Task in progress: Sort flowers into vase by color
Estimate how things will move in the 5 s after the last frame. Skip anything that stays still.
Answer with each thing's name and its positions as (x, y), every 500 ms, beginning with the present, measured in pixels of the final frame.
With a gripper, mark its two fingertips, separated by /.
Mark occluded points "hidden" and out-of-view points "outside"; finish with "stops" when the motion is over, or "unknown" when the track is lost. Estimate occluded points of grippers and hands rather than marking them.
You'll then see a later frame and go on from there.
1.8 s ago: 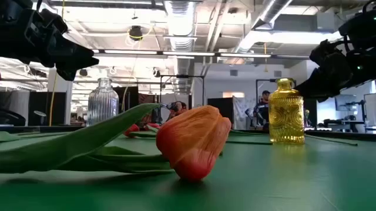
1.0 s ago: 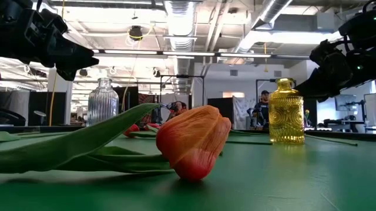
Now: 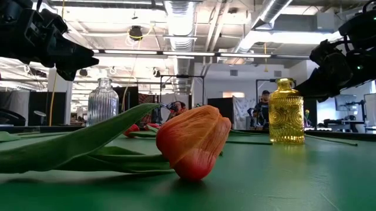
robot's left gripper: (98, 63)/(94, 56) (98, 63)/(94, 56) (91, 62)/(88, 49) (93, 58)/(90, 45) (85, 30)/(79, 17) (94, 19)/(87, 7) (116, 20)/(112, 10) (123, 30)/(122, 20) (130, 24)/(130, 14) (130, 23)/(130, 13) (130, 26)/(131, 17)
robot's right gripper: (286, 100)/(286, 100) (286, 99)/(286, 100) (285, 98)/(286, 98) (284, 95)/(286, 96) (276, 71)/(277, 74) (252, 21)/(252, 23) (237, 28)/(239, 31) (266, 81)/(278, 84) (289, 112)/(305, 112) (297, 133)/(313, 133) (305, 142)/(315, 143)

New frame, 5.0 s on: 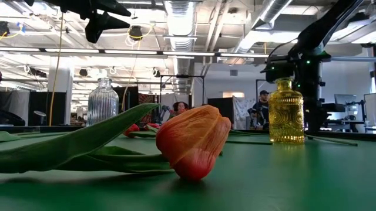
dark tulip with green stem: (289, 134) (278, 117) (268, 100) (232, 52) (198, 9) (194, 12) (156, 16) (125, 20) (124, 24) (123, 28) (119, 39)
clear ribbed glass vase: (103, 109) (103, 109) (103, 109) (103, 109) (103, 109) (103, 109) (103, 109) (103, 109) (103, 109) (103, 109) (112, 109)
robot's left gripper: (130, 26)/(131, 17) (130, 26)/(131, 17) (129, 26)/(131, 16) (114, 24)/(115, 15) (101, 40)/(104, 33) (83, 62)/(87, 57) stops
robot's right gripper: (305, 142)/(315, 143) (294, 131)/(295, 131) (269, 106)/(270, 106) (231, 65)/(232, 66) (193, 4)/(193, 5) outside (133, 7)/(133, 8) (124, 17)/(124, 18) (126, 16)/(127, 17) (120, 31)/(120, 32) (115, 38)/(116, 40)

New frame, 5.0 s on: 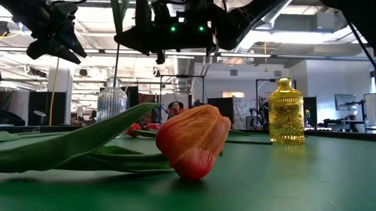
dark tulip with green stem: (119, 39) (125, 45) stops
robot's left gripper: (81, 63)/(86, 58) (81, 63)/(86, 58) (81, 63)/(86, 58) (81, 63)/(86, 59) (81, 63)/(86, 58) (83, 68)/(87, 64) (105, 104)/(107, 102) (123, 113)/(120, 114) (123, 129)/(119, 130) (122, 132)/(117, 133) (115, 129)/(115, 129)
robot's right gripper: (115, 38)/(116, 40) (111, 37)/(117, 51) (130, 45)/(133, 60) (162, 69)/(166, 79) (144, 109)/(153, 113) (144, 108)/(154, 110) (167, 112)/(175, 113) (173, 103)/(180, 105) (177, 104)/(183, 106) (180, 101)/(186, 105) (185, 60)/(190, 66)

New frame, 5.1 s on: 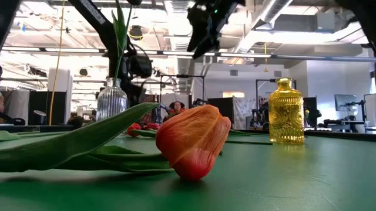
dark tulip with green stem: (103, 122) (113, 91) (126, 55) (130, 50) (134, 46) (136, 43) (134, 41) (136, 39) (144, 28) (161, 7) (190, 3)
robot's left gripper: (118, 123)/(118, 123) (132, 80)/(132, 80) (143, 51)/(143, 51) (154, 41)/(154, 41) (154, 40)/(154, 40) (152, 38)/(152, 38) (151, 40)/(151, 39) (153, 39)/(154, 30) (145, 11)/(145, 1) (135, 17)/(135, 7) (133, 36)/(133, 26)
robot's right gripper: (188, 52)/(194, 59) (193, 33)/(191, 37) (171, 19)/(169, 7) (167, 40)/(163, 27) (164, 39)/(160, 27) (164, 43)/(161, 36) (161, 39)/(160, 38) (164, 48)/(164, 48) (168, 45)/(168, 45) (184, 8)/(184, 9) outside

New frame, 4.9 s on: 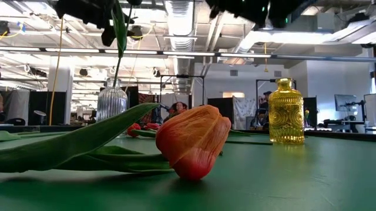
dark tulip with green stem: (122, 45) (122, 45) (122, 45) (122, 45) (122, 45) (122, 45) (121, 46) (120, 52) (122, 54) stops
dark tulip with green stem: (195, 3) (172, 5) (164, 5) (152, 6) (129, 9) (127, 12) (122, 15) (106, 21) (106, 25) (106, 30) (105, 33)
robot's left gripper: (134, 33)/(134, 22) (133, 39)/(133, 27) (134, 38)/(134, 26) (134, 38)/(134, 27) (131, 43)/(130, 31) stops
robot's right gripper: outside outside outside outside outside (120, 0)/(120, 0) (117, 1)/(117, 1) (108, 9)/(108, 9) (107, 11)/(107, 11) (105, 20)/(105, 20) (102, 31)/(103, 31)

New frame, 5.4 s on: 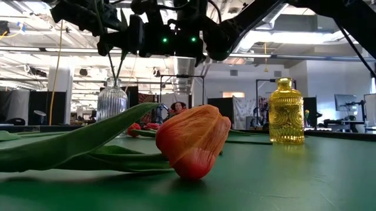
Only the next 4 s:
dark tulip with green stem: (124, 55) (125, 56) (125, 57) (129, 59) stops
dark tulip with green stem: (104, 35) (104, 39) (104, 43) (106, 46) (106, 50) stops
robot's left gripper: (130, 44)/(130, 32) (130, 44)/(130, 32) (130, 44)/(130, 33) (129, 44)/(130, 33) (129, 45)/(129, 33) (129, 5)/outside outside outside (14, 10)/outside
robot's right gripper: (102, 38)/(102, 38) (102, 39)/(104, 40) (106, 41)/(107, 43) (105, 37)/(106, 40) (133, 45)/(131, 55) (167, 37)/(162, 47) (166, 40)/(161, 49) (170, 44)/(165, 53) (172, 46)/(166, 55)

